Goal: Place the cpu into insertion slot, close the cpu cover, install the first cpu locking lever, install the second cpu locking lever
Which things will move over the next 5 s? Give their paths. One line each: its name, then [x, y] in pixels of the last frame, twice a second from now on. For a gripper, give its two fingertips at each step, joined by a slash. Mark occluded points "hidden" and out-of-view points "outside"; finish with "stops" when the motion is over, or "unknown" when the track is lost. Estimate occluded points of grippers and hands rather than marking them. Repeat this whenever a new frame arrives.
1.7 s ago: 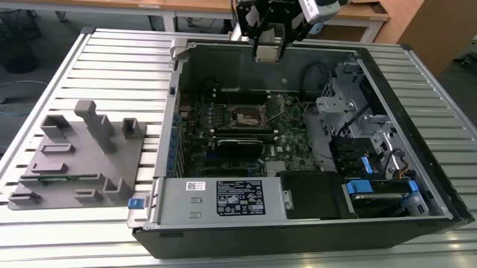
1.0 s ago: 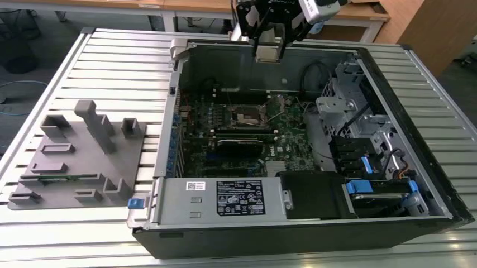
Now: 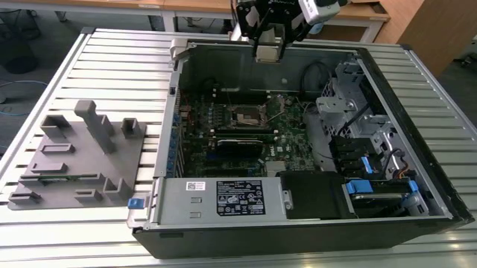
silver square cpu: [267, 54] [267, 56] [267, 57] [267, 57] [264, 58] [262, 59] [261, 60] [261, 61] [260, 62] [260, 63] [260, 66]
gripper: [277, 64]/[255, 63] [277, 66]/[255, 65] [277, 66]/[255, 65] [276, 66]/[255, 65] [275, 67]/[254, 67] [272, 68]/[250, 68] [271, 70]/[250, 69] [270, 71]/[249, 70] stops

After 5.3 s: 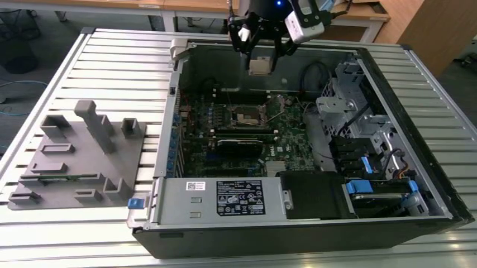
silver square cpu: [259, 67] [259, 69] [259, 71] [258, 72] [258, 75] [257, 77] [255, 79] [254, 81] [254, 82] stops
gripper: [270, 76]/[249, 75] [269, 79]/[249, 78] [269, 80]/[249, 79] [269, 81]/[248, 80] [268, 83]/[248, 82] [267, 85]/[247, 85] [266, 86]/[246, 86] [265, 88]/[245, 87] [264, 90]/[245, 90] stops

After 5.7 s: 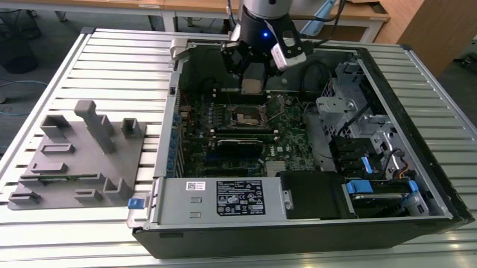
silver square cpu: [251, 87] [251, 89] [251, 90] [250, 92] [250, 94] stops
gripper: [262, 93]/[242, 93] [261, 95]/[242, 95] [261, 97]/[242, 97] [261, 99]/[242, 98] [261, 100]/[242, 99] [261, 100]/[242, 100] [261, 101]/[242, 101] stops

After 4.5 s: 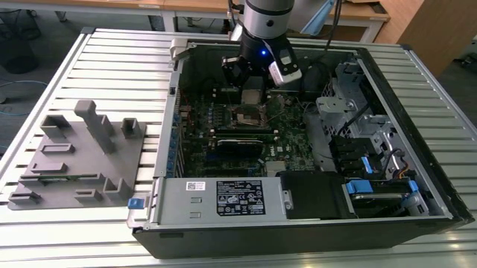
gripper: [261, 103]/[242, 103] [261, 104]/[243, 103] [262, 105]/[243, 103] [262, 107]/[244, 103] [262, 108]/[245, 103] [262, 109]/[245, 103] [262, 109]/[246, 103] stops

